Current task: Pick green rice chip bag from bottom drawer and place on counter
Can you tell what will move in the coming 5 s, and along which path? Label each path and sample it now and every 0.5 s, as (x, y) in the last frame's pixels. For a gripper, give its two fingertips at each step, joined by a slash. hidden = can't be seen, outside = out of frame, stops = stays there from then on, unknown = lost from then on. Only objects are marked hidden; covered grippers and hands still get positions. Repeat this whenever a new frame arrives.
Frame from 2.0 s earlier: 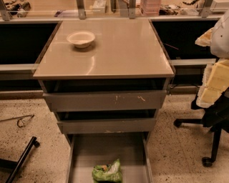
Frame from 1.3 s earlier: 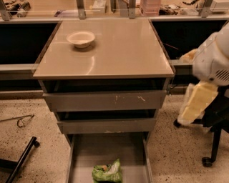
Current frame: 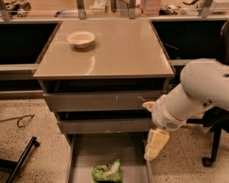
robot gripper: (142, 105)/(147, 158) (137, 113)/(136, 159) (132, 119)/(129, 162) (128, 126)/(125, 166) (124, 136)/(120, 174) (121, 142)/(117, 178) (118, 144)/(113, 179) (112, 147)/(108, 181) (108, 150)/(105, 182) (106, 152)/(103, 182) (106, 153)/(103, 182)

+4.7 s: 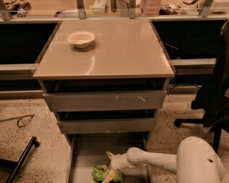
green rice chip bag: (108, 174) (108, 174) (107, 173) (107, 173) (106, 172) (99, 164) (91, 158) (91, 151) (86, 147) (77, 138) (67, 128)
robot gripper: (106, 152)/(103, 182) (106, 154)/(103, 182) (106, 158)/(102, 182) (104, 162)/(102, 178) (103, 164)/(102, 173) (97, 156)/(96, 163) (87, 149)/(86, 156) (88, 143)/(87, 150) (82, 138)/(81, 145) (73, 129)/(72, 137) (62, 118)/(60, 127)

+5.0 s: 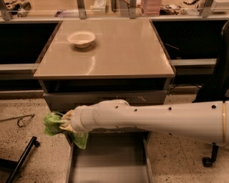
green rice chip bag: (67, 128) (65, 125) (64, 110) (65, 81) (71, 59) (82, 53) (83, 52) (83, 53) (84, 55) (84, 56) (84, 57)
robot gripper: (62, 118)/(60, 127) (60, 115)/(58, 124) (59, 101)/(58, 111) (59, 71)/(58, 82) (64, 49)/(64, 60) (76, 43)/(75, 53) (78, 43)/(76, 51) (79, 43)/(76, 53) (80, 44)/(77, 54) (82, 42)/(76, 57) (88, 33)/(74, 64)

